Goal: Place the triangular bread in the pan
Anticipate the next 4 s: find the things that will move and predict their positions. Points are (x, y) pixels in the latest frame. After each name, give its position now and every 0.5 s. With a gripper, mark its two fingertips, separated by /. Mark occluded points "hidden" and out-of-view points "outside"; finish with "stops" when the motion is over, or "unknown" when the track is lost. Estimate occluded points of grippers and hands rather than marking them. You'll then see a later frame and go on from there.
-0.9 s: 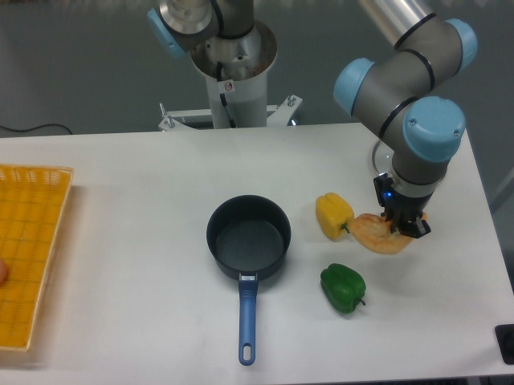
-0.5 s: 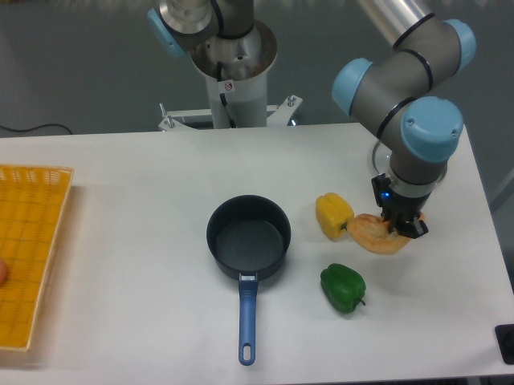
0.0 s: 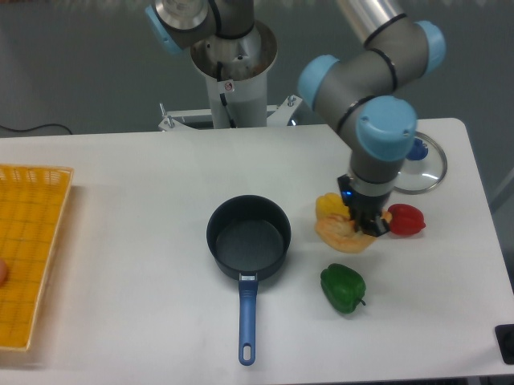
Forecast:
triangular golden bread: (349, 233) (298, 232) (255, 234) (246, 236) (248, 239) (252, 246) (257, 252) stops
gripper: (356, 227)/(355, 225) (307, 225)/(306, 223) (261, 229)/(259, 228) (250, 231)/(249, 229) (253, 235)/(252, 232) (259, 244)/(247, 224) (261, 247)/(244, 221) (273, 249)/(253, 220) (296, 252)/(269, 219)

